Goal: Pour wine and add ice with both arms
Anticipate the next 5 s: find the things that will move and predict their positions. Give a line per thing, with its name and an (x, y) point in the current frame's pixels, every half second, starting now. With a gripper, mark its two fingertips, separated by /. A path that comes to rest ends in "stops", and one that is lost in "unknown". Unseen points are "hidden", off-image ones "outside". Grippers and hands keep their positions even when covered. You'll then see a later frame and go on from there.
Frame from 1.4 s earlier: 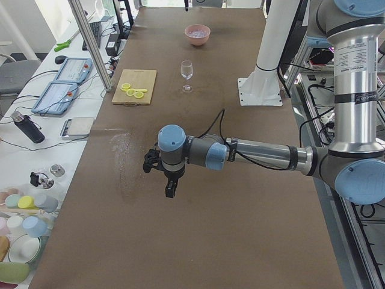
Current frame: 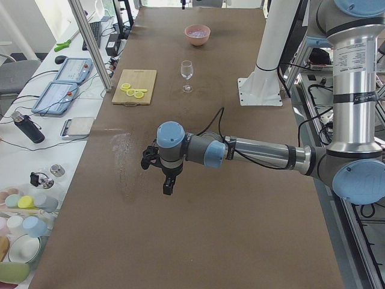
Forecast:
robot's left gripper: (170, 192)/(176, 173) (160, 183)/(168, 165) (146, 171)/(156, 154) (139, 167)/(150, 151) (134, 154)/(147, 140) (145, 139)/(155, 123) (159, 133)/(167, 119) (168, 134)/(175, 122) (176, 134)/(181, 123) (175, 135)/(180, 123) (175, 139)/(179, 126)

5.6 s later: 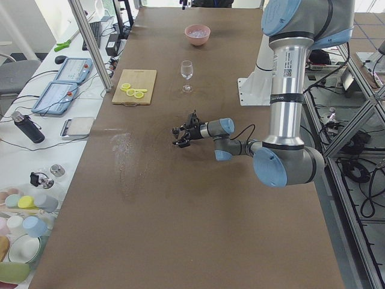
small metal jigger: (176, 137) (176, 137) (176, 137) (176, 136) (176, 134) (177, 126) (179, 113) (182, 100) (186, 88) (184, 82) (182, 75)
robot's left gripper: (173, 143)/(177, 130) (172, 143)/(177, 131) (172, 142)/(175, 133) (172, 140)/(173, 136) (172, 138)/(173, 135) (173, 130)/(174, 128) (177, 112)/(179, 110) (184, 100)/(186, 99) (184, 91)/(187, 90) (179, 83)/(183, 83) (178, 78)/(182, 77)

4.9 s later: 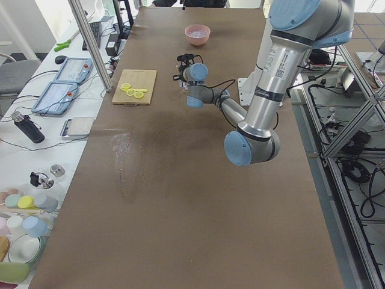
small metal jigger: (182, 76) (181, 73) (181, 70) (182, 70) (184, 70) (186, 69) (188, 68) (187, 68) (187, 67) stops
robot's left gripper: (179, 78)/(182, 78) (178, 74)/(181, 73) (179, 72)/(182, 72) (180, 74)/(183, 73) (183, 73)/(186, 73) (185, 73)/(188, 72) (186, 72)/(189, 72) (185, 71)/(188, 71) stops

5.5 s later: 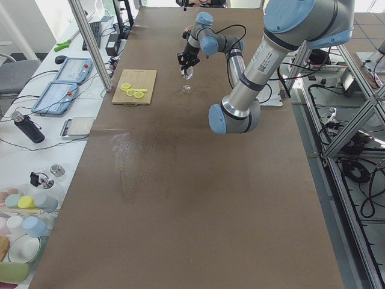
small metal jigger: (183, 64) (182, 64) (182, 64) (183, 64) (185, 63) (187, 63) (188, 61) (188, 59) (183, 58) (178, 57) (173, 57)
robot's left gripper: (182, 70)/(185, 71) (180, 70)/(183, 71) (179, 70)/(182, 70) (181, 70)/(184, 71) (183, 68)/(186, 69) (183, 68)/(187, 69) (185, 66)/(188, 68) (185, 65)/(188, 66) (185, 63)/(188, 65) (178, 59)/(182, 61) (169, 61)/(172, 62)

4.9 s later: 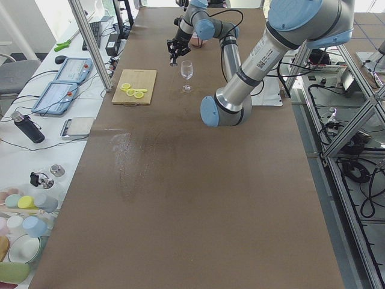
small metal jigger: (174, 55) (170, 68) (166, 80) (163, 92) (163, 101) (162, 111) (165, 119) (169, 128) (171, 135) (170, 140) (168, 141)
robot's left gripper: (170, 60)/(173, 61) (164, 70)/(167, 69) (160, 82)/(163, 81) (162, 97)/(164, 95) (157, 109)/(159, 106) (157, 114)/(158, 111) (166, 120)/(167, 117) (168, 133)/(170, 130) (167, 138)/(169, 136) (164, 145)/(166, 142) (164, 143)/(166, 141)

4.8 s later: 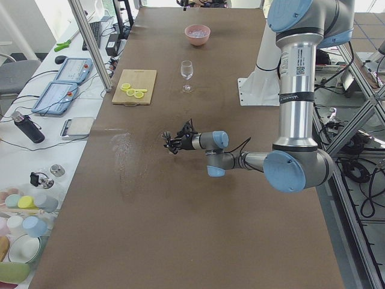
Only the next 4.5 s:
robot's left gripper: (164, 145)/(166, 143) (164, 141)/(166, 138) (165, 141)/(167, 138) (166, 143)/(168, 140) (166, 143)/(168, 140) (166, 143)/(169, 139) (166, 143)/(170, 138) (165, 146)/(174, 135) (166, 146)/(174, 134) (162, 145)/(171, 133)

